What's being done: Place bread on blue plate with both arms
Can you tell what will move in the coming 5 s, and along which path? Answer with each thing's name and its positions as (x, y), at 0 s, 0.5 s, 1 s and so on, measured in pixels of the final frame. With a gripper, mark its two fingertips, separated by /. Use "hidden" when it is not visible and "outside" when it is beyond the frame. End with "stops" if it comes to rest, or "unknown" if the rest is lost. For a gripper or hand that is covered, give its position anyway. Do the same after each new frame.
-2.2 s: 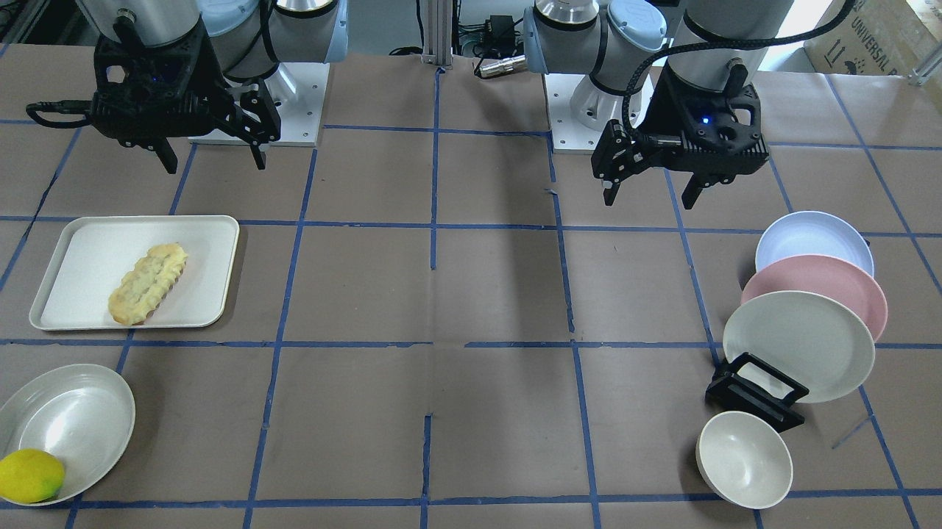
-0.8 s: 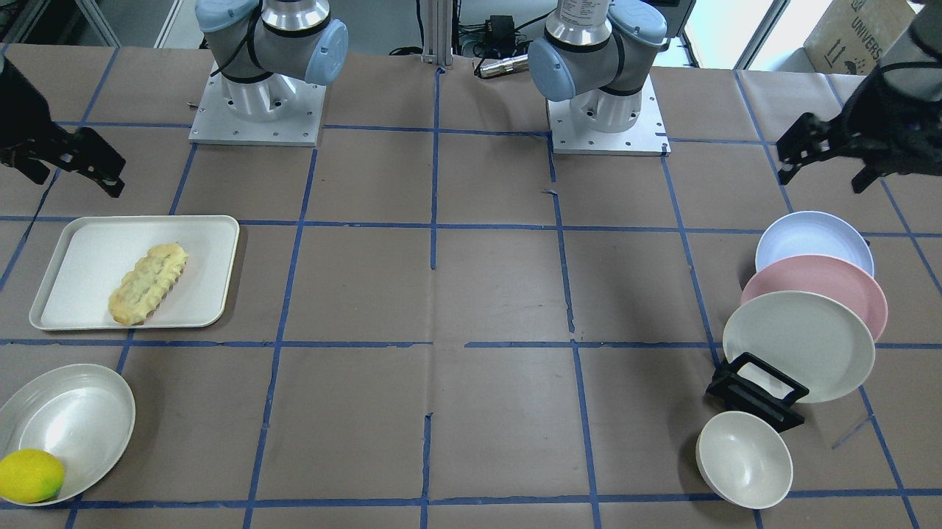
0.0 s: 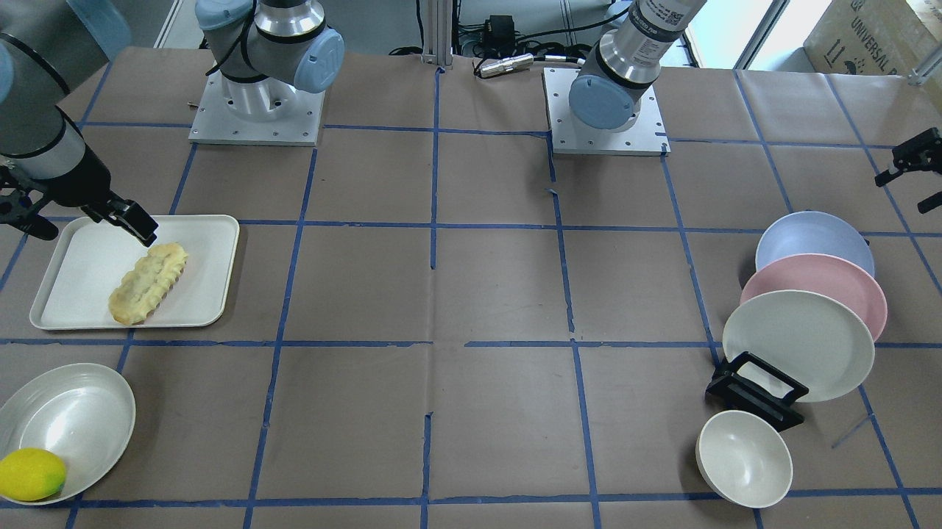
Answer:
yellow bread: (147, 284) (147, 284) (147, 284) (147, 284) (147, 284) (147, 284) (147, 275) (135, 277) (123, 280) (112, 281) (117, 263)
blue plate: (814, 253) (814, 253) (814, 253) (814, 253) (814, 253) (814, 253) (815, 250) (820, 224) (826, 198) (827, 176) (715, 241)
robot's left gripper: (916, 206)/(876, 182) (894, 279)/(859, 251) (870, 328)/(837, 301) (860, 331)/(830, 306) (861, 317)/(833, 291) (855, 312)/(829, 287) (852, 297)/(845, 290) (863, 282)/(861, 280) (878, 236)/(876, 234) (880, 205)/(877, 203) (840, 234)/(838, 232)
robot's right gripper: (148, 241)/(101, 219) (149, 263)/(108, 239) (142, 282)/(101, 259) (153, 292)/(110, 270) (155, 305)/(111, 285) (163, 305)/(121, 286) (176, 297)/(134, 278) (180, 293)/(140, 276) (162, 292)/(148, 287) (127, 293)/(122, 292) (97, 260)/(92, 259)

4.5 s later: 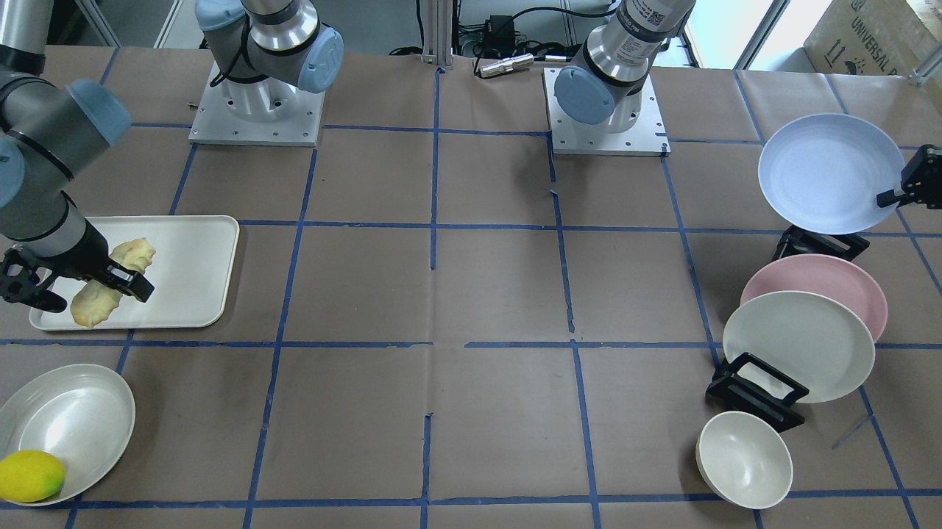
yellow bread: (112, 282) (117, 264) (121, 245) (137, 231) (194, 235) (251, 239) (312, 258) (353, 310) (366, 321) (380, 331) (390, 339)
blue plate: (832, 173) (720, 238) (608, 304) (510, 354) (469, 348) (428, 342) (403, 338) stops
robot's left gripper: (880, 206)/(878, 203) (844, 231)/(842, 229) (713, 314)/(710, 313) (544, 377)/(540, 376) (466, 352)/(461, 352) (494, 343)/(463, 339) (613, 335)/(565, 328) (706, 280)/(645, 272) (678, 238)/(603, 229) (624, 260)/(550, 249) (630, 243)/(562, 235)
robot's right gripper: (128, 294)/(123, 292) (98, 261)/(93, 260) (109, 246)/(105, 245) (159, 250)/(155, 250) (222, 256)/(217, 256) (268, 252)/(264, 252) (320, 266)/(316, 266) (358, 317)/(353, 317) (391, 325)/(385, 324) (407, 327)/(379, 325) (421, 326)/(367, 322)

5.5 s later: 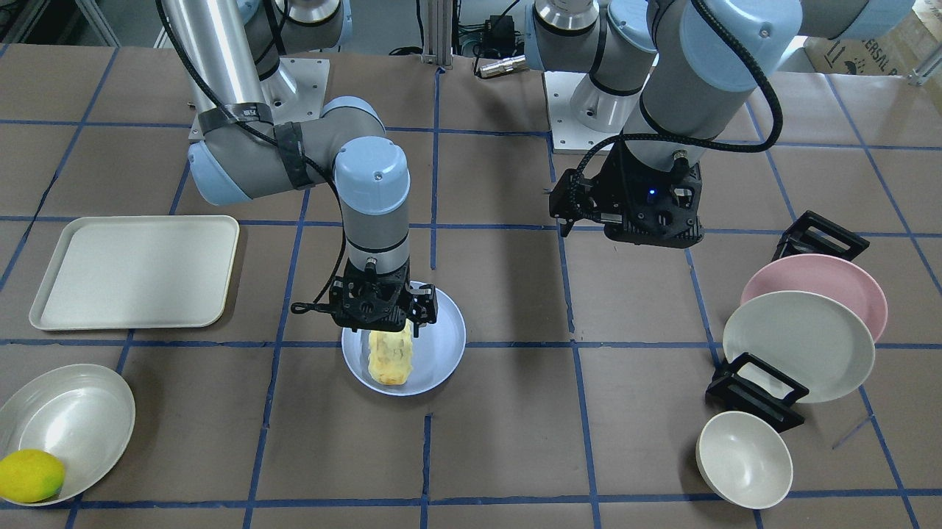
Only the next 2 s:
robot's right gripper: (414, 331)/(359, 325) (368, 298)/(302, 289) (304, 232)/(230, 227) (239, 176)/(163, 171) (234, 164)/(155, 159)

